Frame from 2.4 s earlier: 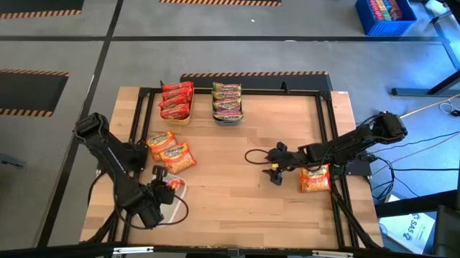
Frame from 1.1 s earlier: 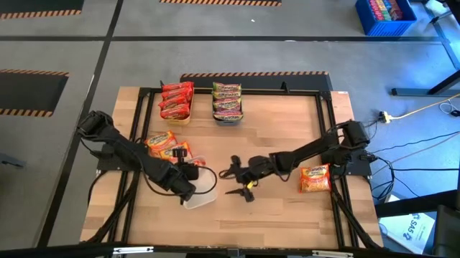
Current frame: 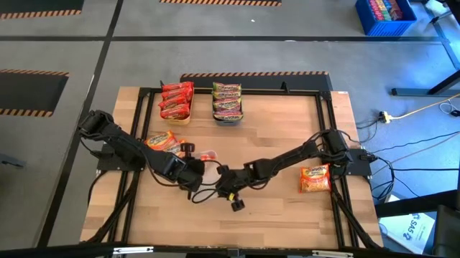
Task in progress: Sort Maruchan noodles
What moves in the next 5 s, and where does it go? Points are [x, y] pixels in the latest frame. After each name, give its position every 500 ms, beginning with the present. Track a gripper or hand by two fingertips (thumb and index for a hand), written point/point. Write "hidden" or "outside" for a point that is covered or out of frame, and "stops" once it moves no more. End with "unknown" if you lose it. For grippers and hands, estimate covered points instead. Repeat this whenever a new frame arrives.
white plastic tray: [205, 176] [207, 174] [206, 175] [206, 175] [208, 177] [211, 177] [213, 178] stops
orange Maruchan noodle packet: [175, 153] [176, 153] [177, 153] [177, 153] [177, 153] [177, 153] [178, 153] [178, 153] [178, 154] [179, 157] [180, 161]
robot's left gripper: [197, 164]/[197, 164] [203, 168]/[203, 168] [203, 162]/[203, 162] [198, 163]/[198, 163] [200, 161]/[199, 164] [200, 160]/[200, 166] [189, 154]/[190, 160] [177, 161]/[179, 167] [173, 155]/[176, 160] [168, 143]/[171, 147] [175, 152]/[178, 155]
robot's right gripper: [218, 196]/[216, 191] [219, 196]/[219, 196] [219, 196]/[219, 196] [220, 198]/[219, 197] [222, 202]/[218, 193] [229, 196]/[225, 186] [241, 193]/[237, 183] [247, 187]/[245, 176] [245, 182]/[244, 172] stops

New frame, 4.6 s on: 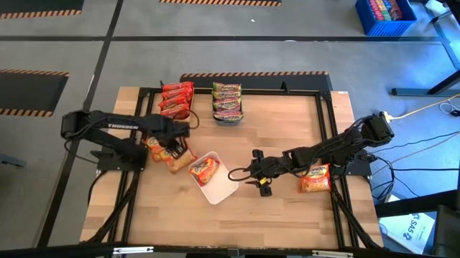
orange Maruchan noodle packet: [179, 158] [180, 162] [180, 163] [180, 163] [180, 163] [181, 158] [182, 148] [171, 150] [181, 150] [204, 158] [212, 171]
robot's left gripper: [168, 143]/[172, 147] [175, 154]/[178, 157] [180, 154]/[183, 156] [178, 153]/[181, 157] [179, 156]/[179, 157] [179, 149]/[179, 149] [179, 141]/[179, 141] [169, 151]/[169, 151] [176, 152]/[176, 152] [198, 154]/[198, 154] [211, 169]/[211, 169]

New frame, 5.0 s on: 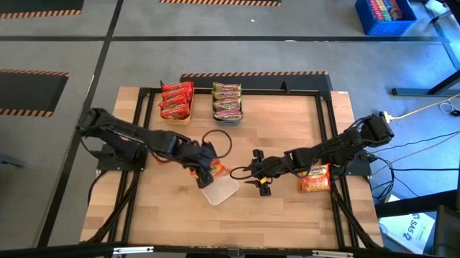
white plastic tray: [214, 178] [208, 180] [203, 181] [202, 181] [201, 181] [201, 181] [201, 181] [201, 181] [201, 183] [199, 186] [198, 187]
orange Maruchan noodle packet: [206, 172] [201, 173] [197, 173] [196, 173] [196, 172] [195, 171] [194, 171] [194, 171] [196, 172] stops
orange Maruchan noodle packet: [212, 171] [205, 174] [199, 177] [198, 178] [198, 178] [199, 178] [199, 178] [199, 178] [200, 180] [199, 183] [198, 184]
hand on the right: outside outside outside outside outside [9, 164]/[14, 161] [29, 115]/[35, 111] [75, 56]/[82, 52] [141, 24]/[147, 22] [214, 21]/[220, 22] [281, 24]/[287, 26]
robot's left gripper: [211, 169]/[211, 169] [199, 172]/[199, 172] [198, 173]/[198, 173] [199, 174]/[199, 174] [199, 170]/[200, 175] [179, 148]/[182, 154] [164, 145]/[172, 154] [167, 146]/[175, 155] [168, 146]/[174, 153] [168, 147]/[172, 152] [171, 150]/[171, 150]
robot's right gripper: [244, 182]/[243, 172] [244, 180]/[243, 170] [231, 186]/[229, 175] [220, 188]/[218, 178] [219, 182]/[218, 179] [234, 178]/[234, 176] stops

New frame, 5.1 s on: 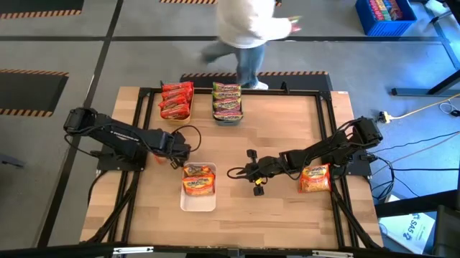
orange Maruchan noodle packet: [165, 148] [172, 140] [214, 144] [246, 164] [248, 175] [250, 183] [250, 184] [249, 185] [247, 184] [243, 185] [237, 188]
hand on the right: [294, 24]/[300, 27] [369, 40]/[374, 44] outside outside outside outside outside outside outside outside outside
robot's left gripper: [171, 149]/[171, 149] [178, 141]/[178, 141] [211, 147]/[211, 147] [240, 165]/[240, 165] [247, 175]/[247, 179] [245, 186]/[244, 190] [245, 184]/[244, 188] [244, 182]/[244, 186] [236, 184]/[235, 189] [210, 191]/[210, 196] [189, 200]/[190, 205]
robot's right gripper: [237, 176]/[237, 175] [237, 176]/[237, 175] [246, 172]/[246, 171] [271, 172]/[271, 170] [272, 172]/[272, 170] [257, 171]/[259, 161] [253, 184]/[254, 175] [249, 185]/[249, 179] [249, 181]/[248, 181] [246, 179]/[246, 178] [239, 186]/[239, 186]

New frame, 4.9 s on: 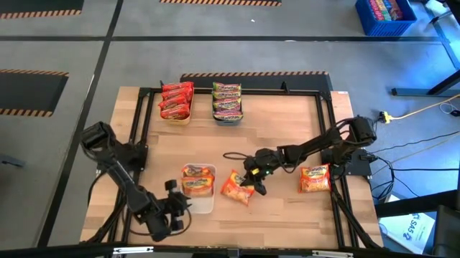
white plastic tray: [198, 188] [192, 196] [192, 195] [194, 194] [208, 183] [213, 179] stops
orange Maruchan noodle packet: [197, 175] [194, 181] [194, 180] [195, 180] [205, 171] [208, 167] stops
orange Maruchan noodle packet: [197, 185] [193, 192] [193, 192] [194, 191] [206, 180] [211, 177] stops
orange Maruchan noodle packet: [238, 188] [232, 192] [225, 196] [217, 191] [211, 185] [211, 181] [212, 184] [213, 188] [213, 190] stops
robot's left gripper: [191, 199]/[192, 204] [193, 210]/[193, 215] [164, 213]/[166, 218] [173, 205]/[175, 209] [192, 191]/[194, 195] [196, 184]/[197, 188] stops
robot's right gripper: [240, 185]/[240, 184] [235, 189]/[235, 189] [228, 196]/[228, 195] [221, 191]/[221, 191] [219, 187]/[219, 186] [217, 183]/[217, 183] [218, 184]/[217, 184] [219, 188]/[219, 188] [215, 192]/[214, 187] [229, 194]/[226, 184] [282, 170]/[284, 161]

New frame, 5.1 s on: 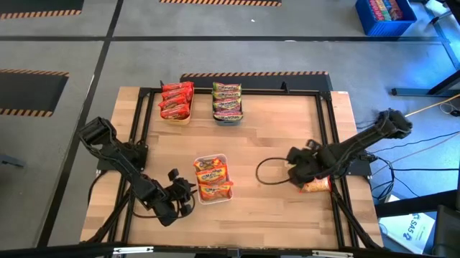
orange Maruchan noodle packet: [315, 178] [314, 181] [313, 183] [313, 183] [313, 182] [312, 180] [305, 180] [282, 182] [273, 183] stops
robot's right gripper: [291, 167]/[295, 159] [306, 175]/[313, 162] [304, 180]/[310, 167] [309, 180]/[313, 169] [308, 180]/[311, 170] [305, 175]/[305, 175] [301, 174]/[301, 174] [271, 178]/[271, 178] [260, 180]/[260, 178] [274, 178]/[276, 166] [280, 176]/[284, 166]

